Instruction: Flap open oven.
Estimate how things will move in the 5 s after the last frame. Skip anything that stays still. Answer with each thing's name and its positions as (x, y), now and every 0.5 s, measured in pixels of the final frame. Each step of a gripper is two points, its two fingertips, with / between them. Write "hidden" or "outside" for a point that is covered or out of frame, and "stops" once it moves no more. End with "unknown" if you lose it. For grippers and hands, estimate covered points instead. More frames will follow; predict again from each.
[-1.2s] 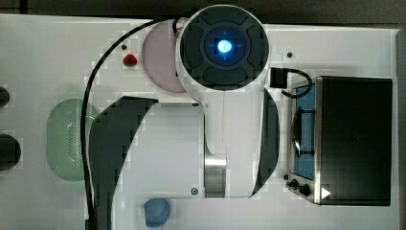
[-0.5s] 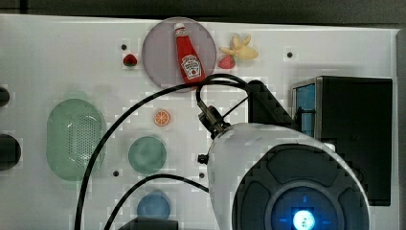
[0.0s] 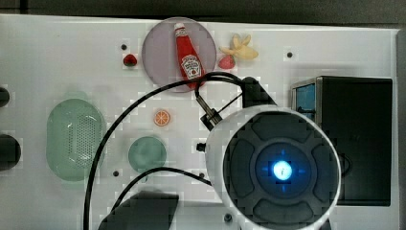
blue oven door with black handle: (305, 132) (305, 132) (305, 132) (305, 132) (305, 132) (305, 132) (305, 132) (305, 132) (291, 131) (277, 130) (270, 130)
gripper: (234, 152)/(223, 137) (242, 157)/(233, 146) (266, 144)/(255, 136) (313, 142)/(301, 139) (321, 148)/(310, 146) (320, 144)/(310, 142) (314, 142)/(304, 141) (308, 138)/(297, 138) (286, 132)/(276, 133) (259, 130)/(250, 131) (250, 134)/(242, 135)

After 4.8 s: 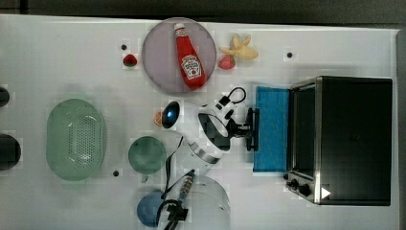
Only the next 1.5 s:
gripper: (251, 134)/(244, 135) (247, 133)/(241, 134) (246, 131)/(239, 131) (229, 112)/(222, 108)

